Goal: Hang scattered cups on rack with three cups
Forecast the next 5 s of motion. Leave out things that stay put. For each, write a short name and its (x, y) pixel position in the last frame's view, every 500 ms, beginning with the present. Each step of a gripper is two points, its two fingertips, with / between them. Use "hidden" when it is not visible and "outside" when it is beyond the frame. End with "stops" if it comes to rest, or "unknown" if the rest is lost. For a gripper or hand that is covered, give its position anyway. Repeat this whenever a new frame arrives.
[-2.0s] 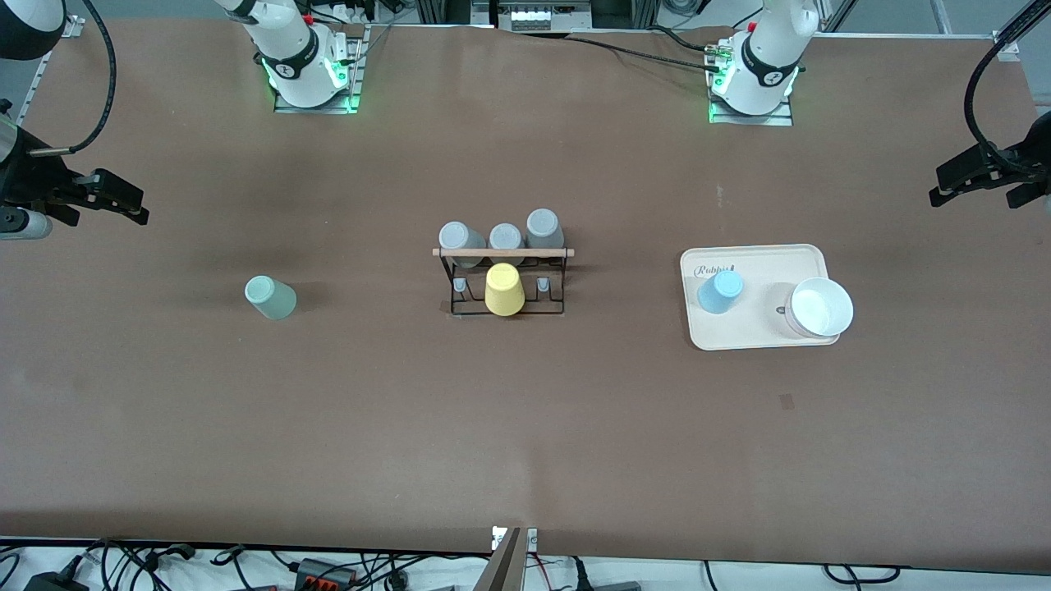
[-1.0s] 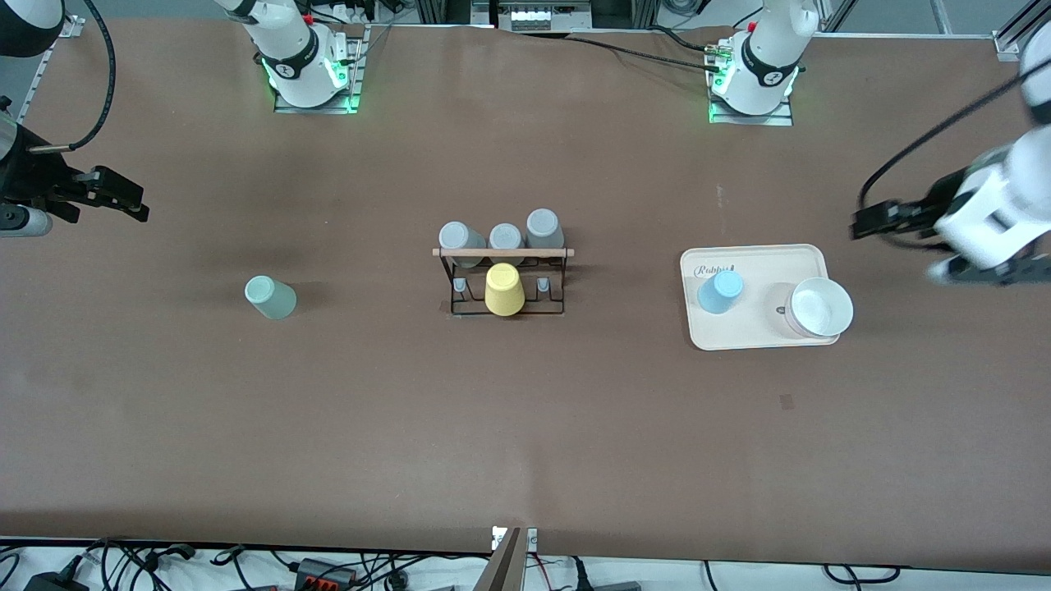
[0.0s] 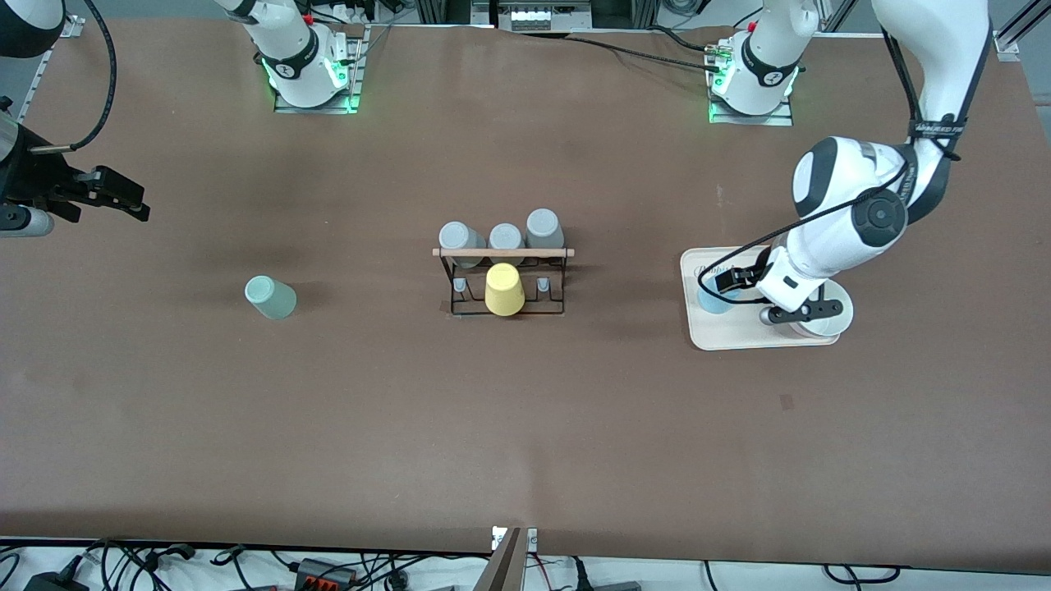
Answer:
blue cup: (719, 292) (719, 292) (719, 292) (721, 295) (739, 308) (683, 306) (605, 299) (557, 293) (547, 289) hidden hidden
robot's left gripper: (722, 290)/(766, 284) (703, 288)/(745, 281) (697, 285)/(738, 280) (705, 287)/(733, 283) (727, 298)/(759, 292) (675, 299)/(707, 287) (579, 289)/(609, 273) (536, 284)/(566, 268) (530, 283)/(558, 267) stops

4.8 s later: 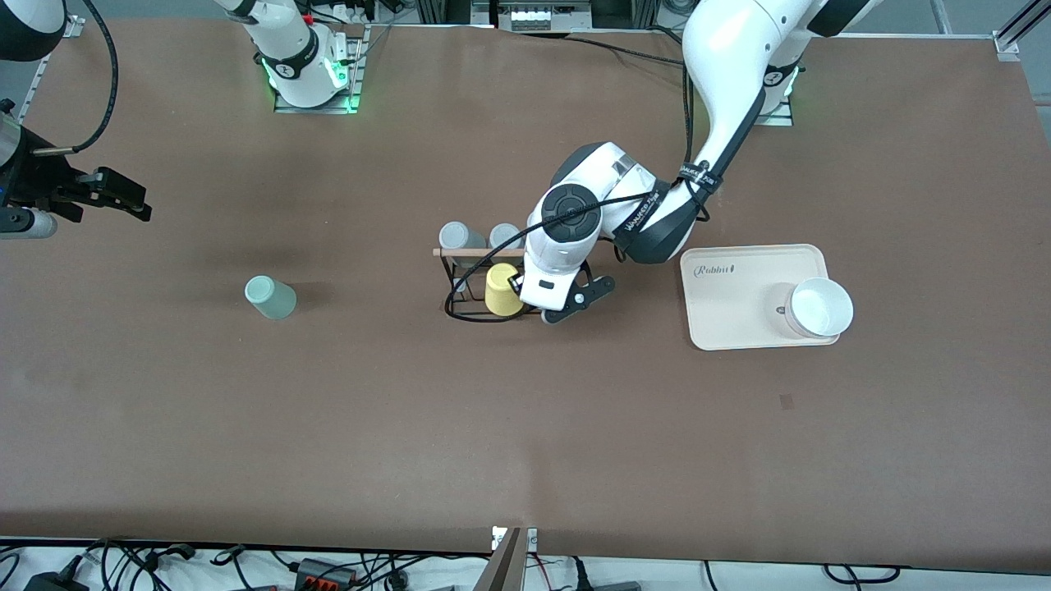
mint green cup: (271, 297) (271, 297) (271, 297) (271, 297) (271, 297) (271, 297) (271, 297) (271, 297) (272, 299) (277, 309) (312, 307)
robot's left gripper: (527, 287)/(555, 271) (525, 289)/(556, 271) (537, 296)/(572, 275) (654, 305)/(701, 278) (759, 280)/(816, 264) (838, 247)/(901, 241) (880, 217)/(947, 213) (917, 210)/(987, 210) (929, 195)/(1002, 195) (936, 185)/(1010, 184) (940, 184)/(1014, 183)
robot's right gripper: (82, 216)/(145, 215) (82, 216)/(145, 216) (89, 221)/(151, 221) (108, 243)/(167, 242) (148, 273)/(202, 272) (189, 289)/(238, 288) (220, 291)/(266, 288) (237, 293)/(280, 290) (244, 292)/(279, 290) (237, 304)/(268, 302) (281, 302)/(317, 296)

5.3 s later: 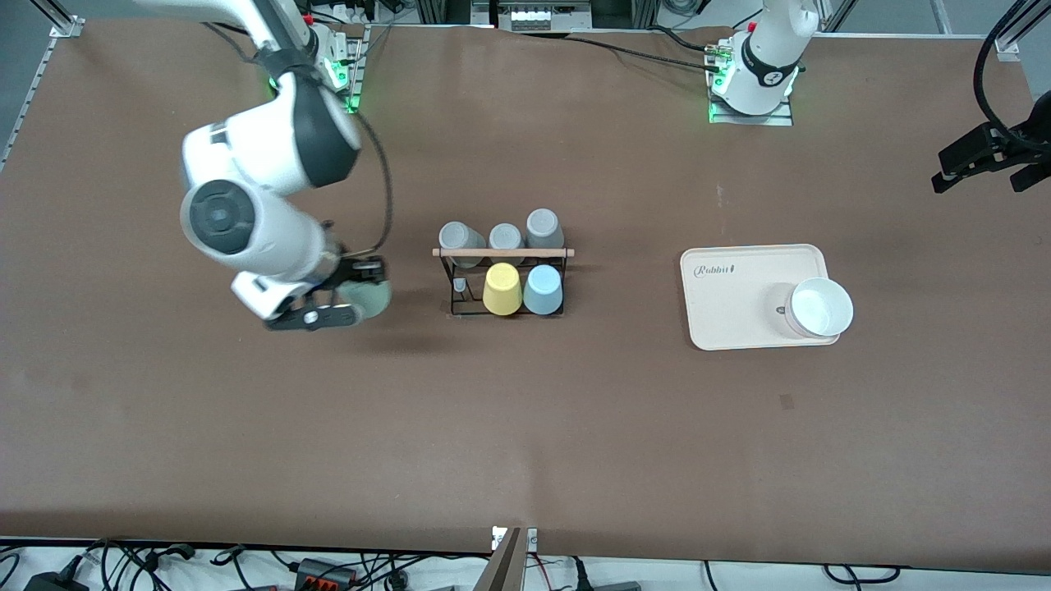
mint green cup: (365, 294) (424, 283) (454, 286) (461, 290) stops
robot's right gripper: (339, 282)/(375, 280) (407, 264)/(442, 270) (431, 269)/(464, 277) (439, 278)/(471, 286) (445, 278)/(477, 287) (422, 287)/(468, 303) (289, 314)/(341, 330) (162, 317)/(219, 327) (40, 288)/(104, 292) (61, 273)/(124, 275) (87, 239)/(146, 240)

